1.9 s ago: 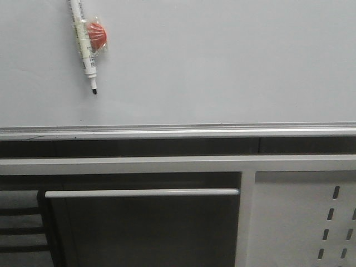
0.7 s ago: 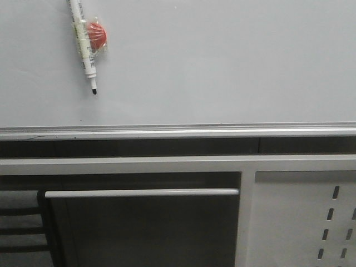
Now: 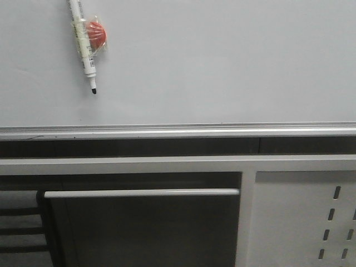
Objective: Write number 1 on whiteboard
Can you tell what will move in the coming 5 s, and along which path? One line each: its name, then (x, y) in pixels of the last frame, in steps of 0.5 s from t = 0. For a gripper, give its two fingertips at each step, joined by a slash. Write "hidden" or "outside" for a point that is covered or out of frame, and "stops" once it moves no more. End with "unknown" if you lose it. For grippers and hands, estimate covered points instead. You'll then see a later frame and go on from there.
white marker with taped red magnet: (83, 36) (83, 36) (83, 36) (83, 36) (83, 36) (83, 36) (83, 36) (87, 33) (167, 52) (210, 76) (218, 98)
left gripper: outside outside outside (13, 22)/(11, 1) (49, 26)/(35, 17) (85, 30)/(59, 32) (99, 36)/(75, 39) (99, 36)/(81, 37) (180, 63)/(164, 58) (224, 94)/(208, 86) (229, 122)/(214, 112)

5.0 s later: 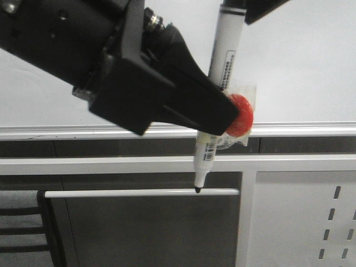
white marker with taped red magnet: (218, 98) (215, 98) (226, 64) (255, 14) (211, 2) (216, 1) (214, 48) (217, 2) (217, 45) (211, 62) (194, 42)
left gripper: (229, 122)/(214, 112) (225, 121)/(210, 111) (197, 67)/(164, 63) outside outside outside outside outside outside outside outside
right gripper: (230, 2)/(248, 19) (226, 11)/(243, 28) outside outside outside outside (227, 21)/(239, 23) outside outside (229, 33)/(241, 34) outside

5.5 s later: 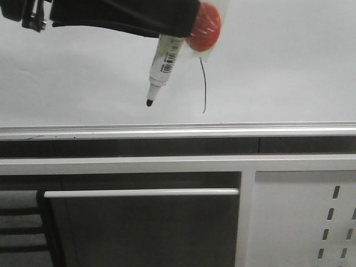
white marker with taped red magnet: (177, 21) (138, 19) (100, 17) (68, 15) (64, 11) (66, 13) (73, 23) (72, 26) stops
left gripper: (192, 23)/(164, 26) (154, 23)/(129, 25) (117, 23)/(93, 24) (85, 21)/(64, 22) (79, 16)/(59, 17) (77, 17)/(59, 18) (86, 29)/(65, 30) (99, 28)/(61, 32) (102, 9)/(50, 17) outside outside

